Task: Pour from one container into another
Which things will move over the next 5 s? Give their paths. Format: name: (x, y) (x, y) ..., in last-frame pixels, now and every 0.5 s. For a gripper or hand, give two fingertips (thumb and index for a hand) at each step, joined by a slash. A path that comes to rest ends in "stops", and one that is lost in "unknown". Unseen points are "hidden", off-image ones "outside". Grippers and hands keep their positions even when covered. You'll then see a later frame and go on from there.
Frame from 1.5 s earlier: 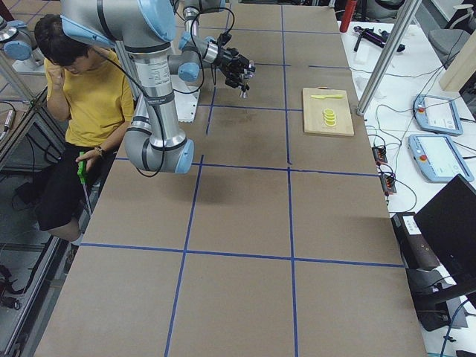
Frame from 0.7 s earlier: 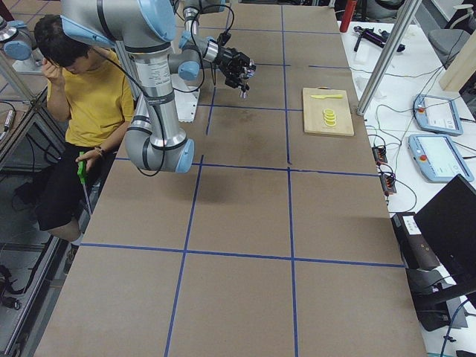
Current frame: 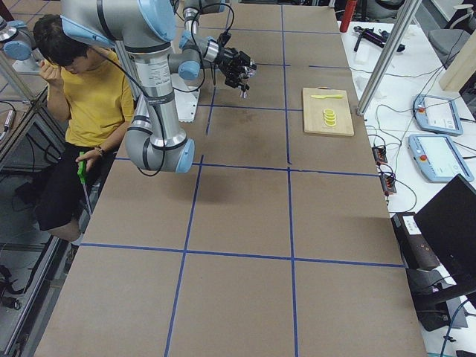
steel double-cone jigger: (244, 88) (244, 87) (244, 87) (247, 79) (250, 68) (253, 57) (256, 45) (258, 39) (259, 35) (259, 32) (258, 36)
small clear glass cup: (251, 68) (251, 67) (251, 67) (250, 64) (251, 64) (254, 73) (258, 81) (259, 87) (259, 91) (259, 94) (259, 95)
human hand on the left: (57, 68)/(44, 61) (55, 66)/(42, 57) (52, 64)/(39, 54) (54, 65)/(41, 55) (58, 78)/(46, 72) (63, 109)/(55, 113) (68, 141)/(64, 153) (70, 153)/(68, 168) (71, 154)/(69, 168) (70, 155)/(69, 168) (61, 159)/(59, 170)
human hand (with wristwatch) on the right: (76, 160)/(84, 172) (76, 160)/(84, 172) (76, 160)/(84, 172) (76, 160)/(84, 172) (75, 158)/(82, 171) (73, 153)/(78, 168) (71, 148)/(74, 165) (72, 147)/(74, 164) (74, 147)/(75, 164) (75, 147)/(76, 163) (68, 148)/(68, 161)
robot's left gripper: (246, 92)/(243, 94) (246, 92)/(243, 93) (246, 91)/(243, 93) (250, 88)/(247, 90) (252, 73)/(250, 74) (258, 60)/(255, 61) (259, 51)/(257, 52) (260, 42)/(259, 43) (261, 37)/(260, 38) (260, 37)/(259, 39) (258, 42)/(258, 43)
robot's right gripper: (251, 74)/(256, 69) (252, 74)/(257, 69) (251, 73)/(256, 69) (250, 65)/(255, 64) (252, 66)/(255, 69) (258, 74)/(260, 80) (261, 82)/(262, 89) (262, 90)/(263, 97) (262, 94)/(263, 102) stops

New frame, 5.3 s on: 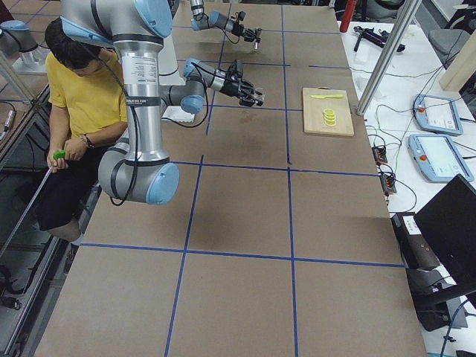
steel double-cone jigger: (257, 39) (255, 41) (254, 44) (253, 46) (252, 48) stops
human hand on the left: (57, 161)/(54, 172) (56, 161)/(54, 172) (55, 161)/(54, 173) (56, 162)/(55, 173) (59, 162)/(57, 173) (64, 160)/(62, 172) (69, 159)/(66, 172) (70, 158)/(68, 172) (71, 157)/(70, 171) stops
human hand (with wristwatch) on the right: (64, 148)/(63, 159) (64, 150)/(64, 161) (65, 151)/(64, 162) (66, 151)/(65, 162) (67, 151)/(67, 163) (70, 152)/(70, 165) (73, 153)/(73, 168) (73, 152)/(73, 168) stops
robot's left gripper: (258, 43)/(257, 45) (256, 46)/(255, 48) (254, 49)/(254, 50) (254, 51)/(253, 53) (253, 52)/(253, 53) (252, 53)/(252, 54) (252, 53)/(251, 55) (252, 54)/(251, 55) (251, 54)/(251, 56) stops

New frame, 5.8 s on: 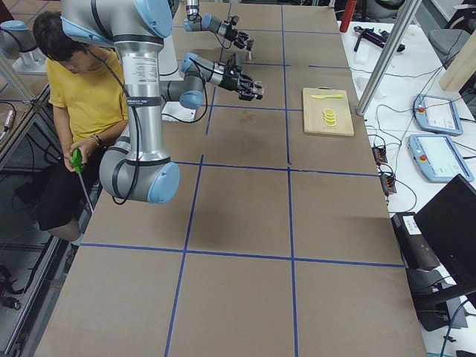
small clear glass cup: (258, 89) (258, 87) (258, 87) (259, 87) (259, 88) (259, 91) (262, 97) (264, 104) (266, 112) (265, 129) (262, 144)
robot's left gripper: (250, 47)/(248, 53) (249, 46)/(246, 53) (244, 46)/(240, 53) (240, 47)/(234, 53) (236, 46)/(230, 51) (241, 40)/(234, 46) (254, 29)/(248, 36) (267, 22)/(263, 29) (273, 21)/(269, 27) (273, 18)/(269, 23) (273, 18)/(269, 23)
robot's right gripper: (261, 90)/(262, 98) (261, 90)/(262, 98) (261, 89)/(262, 97) (261, 89)/(262, 97) (261, 90)/(262, 98) (262, 92)/(262, 100) (262, 96)/(263, 103) (266, 103)/(266, 110) (270, 114)/(270, 121) (270, 127)/(270, 134) (267, 148)/(267, 156)

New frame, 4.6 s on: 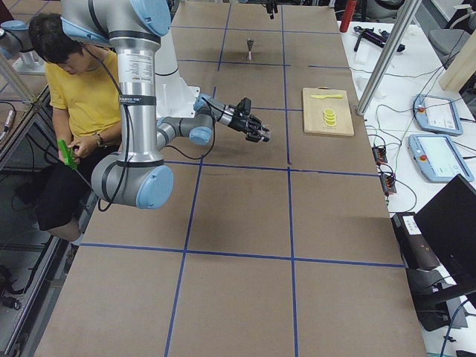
small clear glass cup: (265, 132) (261, 146) (257, 159) (254, 161) (251, 163) (250, 164) stops
human hand (with wristwatch) on the right: (68, 146)/(75, 157) (73, 152)/(79, 162) (77, 158)/(82, 167) (77, 158)/(82, 168) (78, 158)/(81, 168) (77, 156)/(80, 166) (76, 156)/(80, 166) (78, 159)/(81, 168) stops
robot's right gripper: (269, 130)/(269, 137) (267, 151)/(266, 159) (262, 158)/(262, 167) (256, 161)/(256, 169) (254, 163)/(254, 171) (254, 163)/(254, 171) (253, 163)/(253, 172) (252, 164)/(252, 173) (252, 164)/(252, 173) (252, 163)/(252, 174) (250, 161)/(250, 176)

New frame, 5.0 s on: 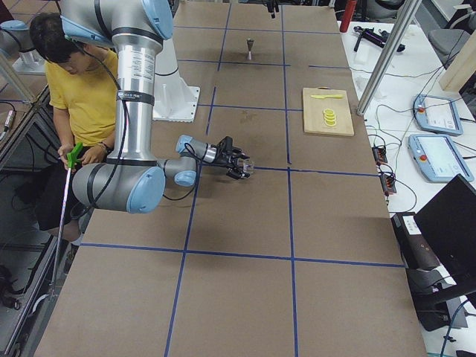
human hand on the left: (66, 155)/(67, 168) (68, 155)/(68, 167) (69, 154)/(69, 166) (72, 154)/(72, 165) (75, 155)/(76, 164) outside outside outside outside outside outside
human hand (with wristwatch) on the right: (79, 160)/(81, 168) outside outside outside (79, 158)/(85, 166) (84, 142)/(83, 149) (89, 121)/(82, 128) (94, 102)/(80, 108) (88, 99)/(77, 106) (87, 101)/(77, 107) (87, 104)/(77, 108)
robot's left gripper: (274, 17)/(270, 22) (274, 17)/(270, 22) (274, 17)/(270, 22) (274, 17)/(270, 22) (275, 17)/(272, 23) (281, 14)/(277, 20) (284, 7)/(281, 13) (277, 8)/(274, 13) (272, 2)/(267, 8) outside outside
robot's right gripper: (250, 161)/(250, 175) (246, 157)/(246, 173) (236, 155)/(237, 172) (224, 165)/(225, 182) (228, 182)/(229, 201) (247, 205)/(250, 226) (267, 210)/(273, 234) (264, 214)/(268, 240) (263, 217)/(266, 243) (264, 216)/(267, 242) (267, 213)/(270, 239)

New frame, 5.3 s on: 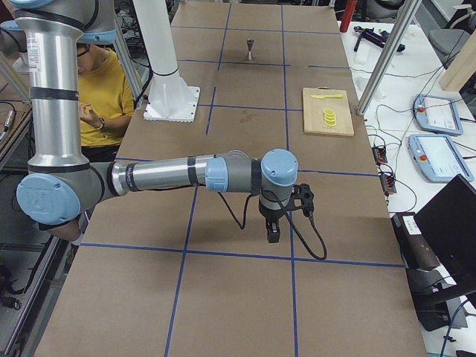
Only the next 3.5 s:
human hand (with wristwatch) on the right: (87, 105)/(77, 109) (80, 112)/(71, 117) (72, 119)/(66, 126) (68, 123)/(63, 130) (68, 123)/(63, 130) (70, 114)/(64, 120) (75, 83)/(69, 84) (75, 80)/(69, 80)
robot's right gripper: (268, 212)/(271, 238) (263, 214)/(265, 240) (257, 219)/(259, 245) (255, 223)/(257, 249) stops

